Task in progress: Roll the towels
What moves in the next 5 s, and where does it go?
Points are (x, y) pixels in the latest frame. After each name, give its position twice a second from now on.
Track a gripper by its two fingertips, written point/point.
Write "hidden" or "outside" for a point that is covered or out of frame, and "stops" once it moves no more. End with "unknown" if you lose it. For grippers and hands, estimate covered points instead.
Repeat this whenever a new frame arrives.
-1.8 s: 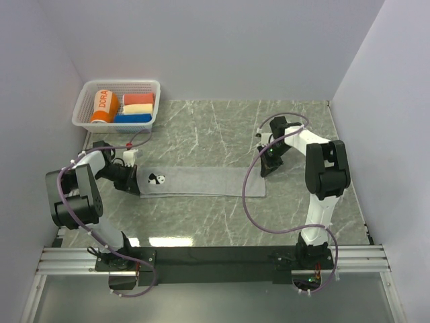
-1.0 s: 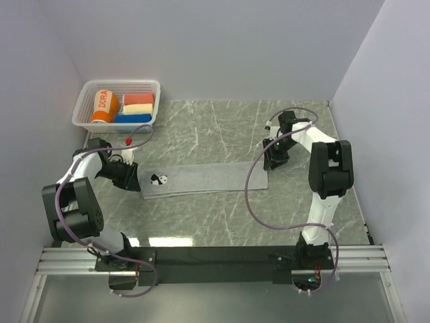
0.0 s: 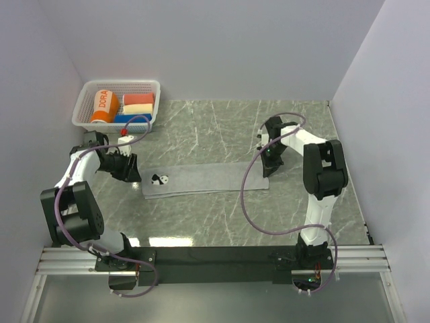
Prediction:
grey towel with panda print: (204, 180) (207, 179) (210, 178) (208, 178) (208, 178) (208, 178) (208, 178) (209, 175) stops
robot's left gripper: (135, 177)/(141, 180) (134, 170)/(141, 173) (131, 169)/(146, 174) (130, 169)/(146, 175) (130, 171)/(147, 176) (136, 172)/(149, 177) (168, 181)/(172, 183) (180, 163)/(184, 164) (172, 156)/(182, 161) (176, 168)/(183, 170) (195, 150)/(201, 152)
robot's right gripper: (266, 176)/(266, 176) (275, 164)/(275, 164) (237, 165)/(237, 165) (222, 171)/(222, 171) (218, 172)/(218, 172) (213, 171)/(218, 170) (239, 174)/(240, 173) (231, 191)/(234, 191) (240, 167)/(246, 165) (241, 184)/(245, 184) (228, 201)/(234, 201)

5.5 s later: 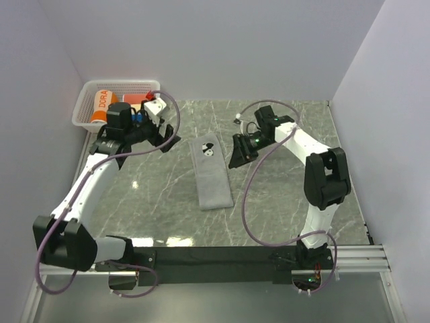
grey towel with panda print: (212, 172) (212, 172) (212, 173) (212, 176) (213, 180) (214, 184) (214, 184) (213, 183) stops
robot's left gripper: (165, 122)/(181, 138) (197, 188)/(198, 201) (212, 203)/(211, 215) (212, 211)/(212, 211) (211, 220)/(211, 220) (213, 216)/(213, 216) (213, 215)/(213, 215) (210, 199)/(210, 199) (210, 197)/(210, 197) (210, 197)/(210, 198) (208, 194)/(209, 197)
robot's right gripper: (229, 168)/(233, 167) (213, 185)/(217, 186) (212, 186)/(216, 187) (213, 188)/(216, 189) (217, 199)/(219, 198) (218, 205)/(221, 205) (217, 185)/(219, 185) (217, 193)/(219, 192) (220, 188)/(224, 187) (222, 187)/(225, 188) (222, 198)/(224, 199)

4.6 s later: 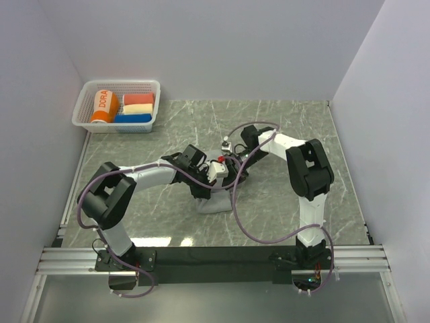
grey towel with panda print: (212, 182) (212, 182) (212, 182) (212, 182) (212, 182) (211, 182) (207, 182) (206, 182) (206, 182) (206, 182) (200, 183)
robot's left gripper: (210, 197)/(210, 198) (208, 193)/(209, 197) (191, 182)/(194, 192) (204, 197)/(205, 210) (207, 201)/(208, 215) (210, 203)/(211, 213) (205, 206)/(205, 206) (204, 207)/(204, 207) (203, 205)/(204, 206) (202, 205)/(203, 205) (195, 206)/(195, 206)
robot's right gripper: (222, 188)/(225, 189) (222, 198)/(224, 199) (222, 199)/(225, 200) (221, 199)/(224, 200) (221, 199)/(223, 200) (220, 198)/(223, 199) (220, 192)/(222, 193) (256, 148)/(267, 144) (243, 181)/(253, 162) (213, 211)/(213, 194) (203, 205)/(203, 205)

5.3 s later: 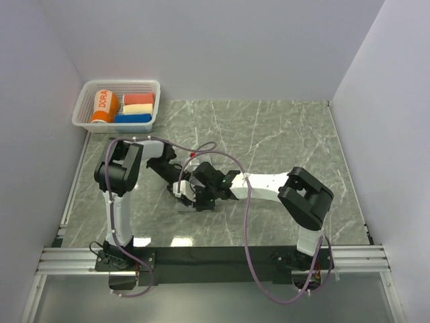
robot's left gripper: (187, 204)/(188, 204) (154, 174)/(157, 176) (172, 197)/(174, 212) (189, 203)/(188, 215) (192, 208)/(192, 211) (193, 206)/(193, 208) (194, 202)/(194, 202) (193, 202)/(193, 202) (188, 200)/(189, 201) (153, 177)/(157, 181) (174, 195)/(176, 212)
robot's right gripper: (198, 209)/(198, 209) (197, 212)/(197, 212) (197, 211)/(197, 211) (198, 211)/(198, 211) (201, 207)/(203, 207) (239, 173)/(242, 171) (229, 197)/(232, 187) (203, 209)/(203, 198) (198, 201)/(198, 201) (196, 203)/(196, 203) (194, 206)/(194, 206)

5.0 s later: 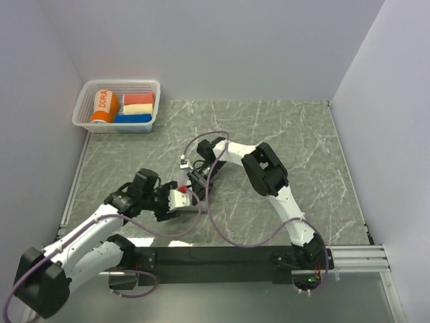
robot's left gripper: (176, 196)/(177, 213) (187, 203)/(187, 205) (189, 202)/(189, 202) (191, 198)/(191, 198) (192, 200)/(192, 200) (190, 199)/(191, 200) (170, 178)/(172, 182) (157, 183)/(162, 193) (184, 201)/(184, 217) (191, 207)/(191, 207) (193, 203)/(193, 204)
robot's right gripper: (194, 206)/(194, 206) (195, 205)/(196, 205) (212, 174)/(215, 174) (232, 178)/(235, 176) (198, 207)/(200, 194) (197, 200)/(197, 200) (196, 205)/(196, 205) (192, 207)/(192, 207) (191, 208)/(191, 208) (197, 203)/(199, 203) (229, 165)/(232, 164)

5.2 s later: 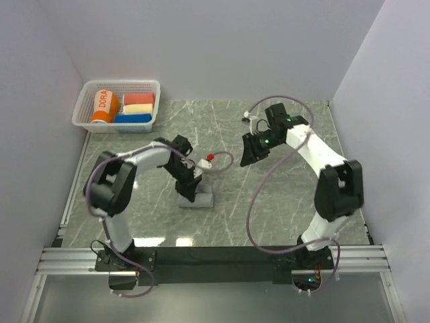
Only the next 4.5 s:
robot's left gripper: (194, 200)/(194, 201) (195, 194)/(195, 194) (195, 194)/(195, 194) (192, 193)/(193, 193) (156, 168)/(158, 169) (155, 171)/(161, 189) (187, 191)/(184, 212) (193, 198)/(191, 209) (196, 200)/(193, 209) (192, 200)/(190, 209)
robot's right gripper: (241, 165)/(244, 163) (229, 193)/(235, 181) (203, 204)/(203, 188) (201, 196)/(201, 195) (197, 203)/(197, 200) (196, 203)/(197, 203) (197, 206)/(198, 206) (197, 206)/(198, 206) (203, 205)/(205, 206) (224, 188)/(228, 190)

